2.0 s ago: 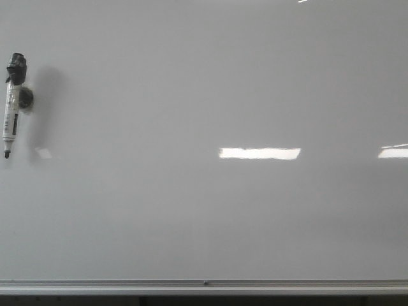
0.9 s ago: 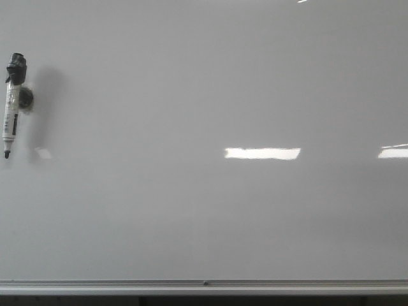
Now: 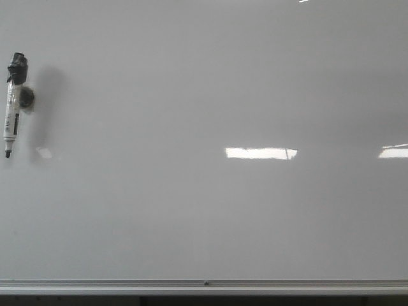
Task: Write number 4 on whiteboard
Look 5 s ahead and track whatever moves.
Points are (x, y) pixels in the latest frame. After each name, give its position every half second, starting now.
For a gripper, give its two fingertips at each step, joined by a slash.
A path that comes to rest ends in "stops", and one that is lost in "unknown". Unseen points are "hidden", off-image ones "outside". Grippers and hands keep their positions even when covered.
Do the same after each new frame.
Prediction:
white marker with black tape and magnet: (13, 103) (13, 103) (13, 103) (13, 103) (22, 103) (66, 100) (110, 98) (135, 109) (142, 115) stops
robot's left gripper: outside outside outside outside/(26, 122) (2, 125)/(42, 129) (27, 133)/(35, 134) (83, 113)/(87, 119) (109, 152)/(107, 161) (109, 152)/(106, 161) stops
robot's right gripper: outside outside outside outside outside outside outside outside (345, 38)/(348, 28) (177, 73)/(202, 64) (180, 92)/(188, 88)

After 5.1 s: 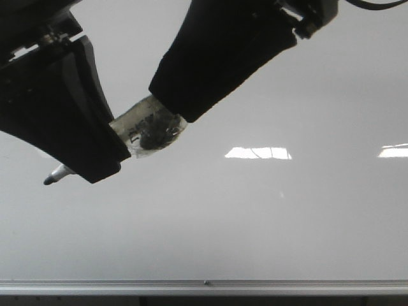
white marker with black tape and magnet: (141, 117) (235, 92) (361, 34) (354, 6) (326, 25) (318, 70) (376, 62) (361, 51) (342, 46) (307, 65) (216, 61)
robot's left gripper: (108, 154)/(104, 163) (128, 117)/(126, 162) (128, 132)/(128, 140) (129, 134)/(129, 135) (129, 134)/(129, 134) (129, 134)/(129, 134) (129, 134)/(129, 134) (129, 134)/(129, 134) (130, 134)/(130, 134) (134, 122)/(135, 135) (148, 83)/(156, 112)
robot's right gripper: (180, 92)/(188, 88) (258, 75)/(264, 74) (399, 12)/outside outside (344, 4)/(356, 5) (320, 80)/(330, 82) (392, 52)/(404, 54) outside/(380, 2) (372, 60)/(384, 61) (363, 58)/(373, 60) (250, 31)/(258, 33)

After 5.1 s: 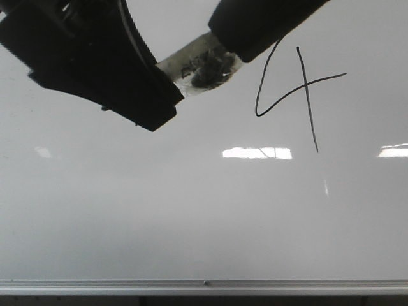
white marker with black tape and magnet: (191, 59) (182, 66) (161, 54) hidden hidden hidden hidden hidden hidden hidden hidden
robot's left gripper: (151, 83)/(159, 109) (149, 103)/(150, 111) (128, 93)/(130, 99) outside outside outside outside outside outside stops
robot's right gripper: (237, 33)/(246, 35) (221, 37)/(231, 39) outside outside outside stops

